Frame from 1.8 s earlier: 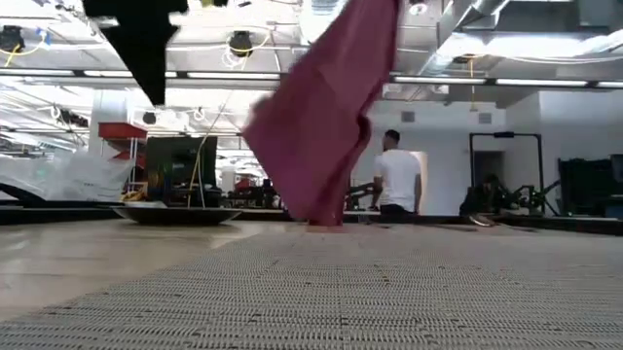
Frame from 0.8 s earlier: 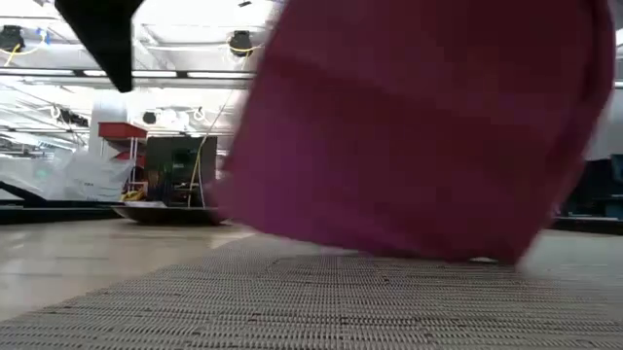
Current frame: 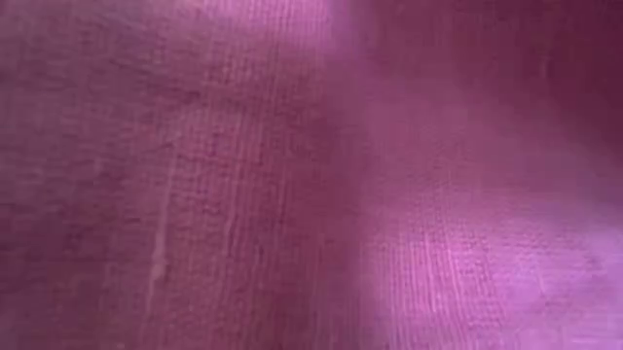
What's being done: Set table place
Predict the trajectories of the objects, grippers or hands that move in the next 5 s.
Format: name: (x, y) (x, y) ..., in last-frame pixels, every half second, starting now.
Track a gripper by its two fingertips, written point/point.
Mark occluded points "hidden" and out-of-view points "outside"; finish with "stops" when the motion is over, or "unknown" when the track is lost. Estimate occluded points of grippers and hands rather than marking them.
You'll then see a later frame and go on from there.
pink cloth napkin: (311, 175) (311, 175) (311, 175) (311, 175) (311, 175) (311, 175) (311, 175) (311, 175) (311, 175) (311, 175) (279, 191)

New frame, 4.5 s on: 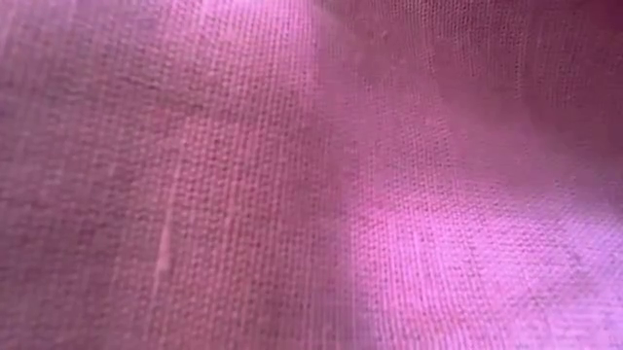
pink cloth napkin: (311, 175) (279, 191) (247, 206) (214, 222) (203, 231) (195, 239) (195, 239) (195, 239) (195, 239) (195, 239) (190, 241)
left gripper: outside outside outside (15, 228)/(2, 222) (45, 184)/(29, 176) (74, 154)/(55, 145) (93, 178)/(77, 173) (108, 215)/(92, 209) (111, 230)/(93, 224) (109, 237)/(93, 231) (103, 236)/(91, 230)

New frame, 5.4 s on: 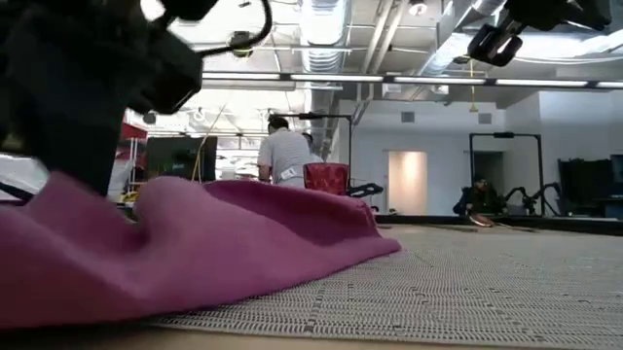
pink cloth napkin: (170, 247) (136, 212) (136, 231) (156, 252) (179, 267) (202, 275) (224, 282) (224, 282) (214, 282) (206, 282) (206, 282)
grey woven placemat: (365, 284) (365, 284) (365, 284) (365, 284) (371, 285) (385, 287) (399, 290) (399, 290) (389, 290) (380, 290) (380, 290)
left gripper: (92, 209)/(80, 202) (63, 83)/(49, 76) (45, 115)/(28, 108) outside outside outside (190, 266)/(170, 261) (189, 267)/(169, 261) (177, 268)/(158, 262) (154, 270)/(134, 265) (154, 270)/(134, 265)
right gripper: outside outside outside outside outside outside outside outside (414, 63)/(429, 63) (473, 240)/(484, 241) (435, 160)/(482, 164)

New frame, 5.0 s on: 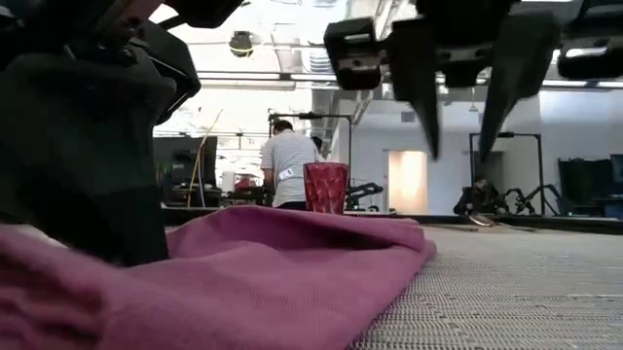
pink cloth napkin: (206, 282) (206, 282) (204, 282) (202, 282) (202, 282) (201, 282) (194, 247) (193, 227) (204, 275) stops
right gripper: (435, 160)/(482, 164) (380, 173)/(425, 179) (378, 186)/(418, 193) (381, 201)/(417, 209) (393, 224)/(429, 236) (397, 240)/(423, 254) (390, 221)/(402, 225) (359, 185)/(366, 190) (341, 184)/(348, 189) (350, 189)/(358, 193) (372, 214)/(378, 216)

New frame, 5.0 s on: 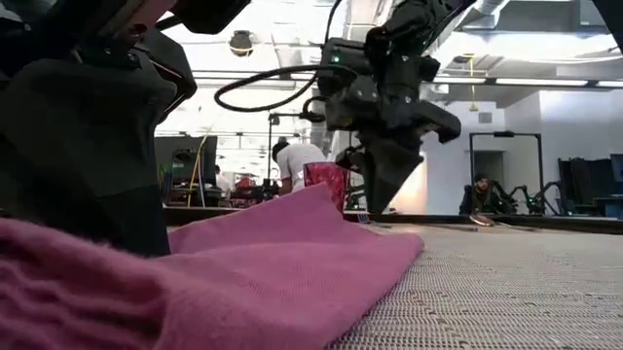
pink cloth napkin: (204, 277) (238, 249) (248, 238) (190, 287) (190, 287) (190, 287) (178, 267) (151, 231) (131, 242) (133, 237) (141, 214)
grey woven placemat: (380, 290) (411, 252) (426, 234) (380, 292) (380, 292) (380, 292) (373, 286) (355, 278) (336, 294) (335, 293) (331, 292)
left gripper: (158, 264)/(138, 261) (210, 233)/(193, 231) (195, 143)/(183, 141) (91, 105)/(82, 98) (166, 168)/(154, 162) (242, 231)/(226, 227) (269, 241)/(255, 238) (254, 204)/(246, 200) (238, 183)/(230, 180) (190, 215)/(180, 211) (245, 233)/(237, 229)
right gripper: (372, 214)/(378, 216) (380, 235)/(386, 236) (377, 236)/(384, 237) (376, 238)/(383, 238) (373, 238)/(380, 239) (371, 238)/(378, 239) stops

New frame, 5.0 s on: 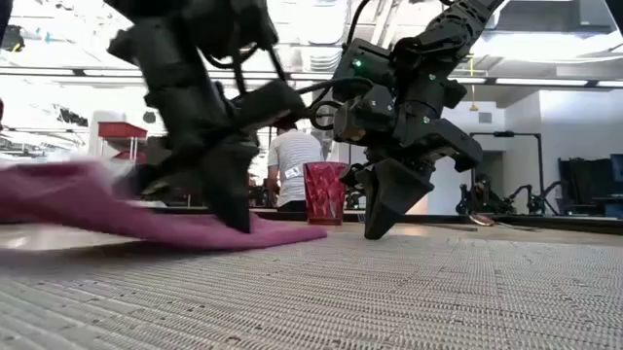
pink cloth napkin: (141, 214) (198, 236) (206, 239) (203, 238) (200, 237) (151, 235) (109, 235) (96, 243) (83, 251) (95, 244) (107, 242)
grey woven placemat: (331, 292) (339, 290) (349, 288) (360, 286) (370, 284) (351, 274) (335, 268) (333, 278) (331, 288) (331, 282) (331, 277)
left gripper: (245, 233)/(237, 229) (267, 221)/(259, 218) (257, 204)/(249, 201) (238, 186)/(231, 183) (219, 168)/(212, 165) (217, 190)/(210, 187) (207, 211)/(199, 207) (168, 225)/(155, 223) (128, 239)/(110, 238) (156, 234)/(139, 233) (176, 232)/(162, 231)
right gripper: (368, 239)/(376, 239) (403, 237)/(411, 238) (435, 239)/(443, 240) (466, 242)/(474, 243) (497, 245)/(505, 246) (438, 204)/(445, 205) (394, 164)/(399, 165) (406, 123)/(411, 124) (418, 83)/(422, 84) (423, 84)/(428, 85) (429, 85)/(434, 86)

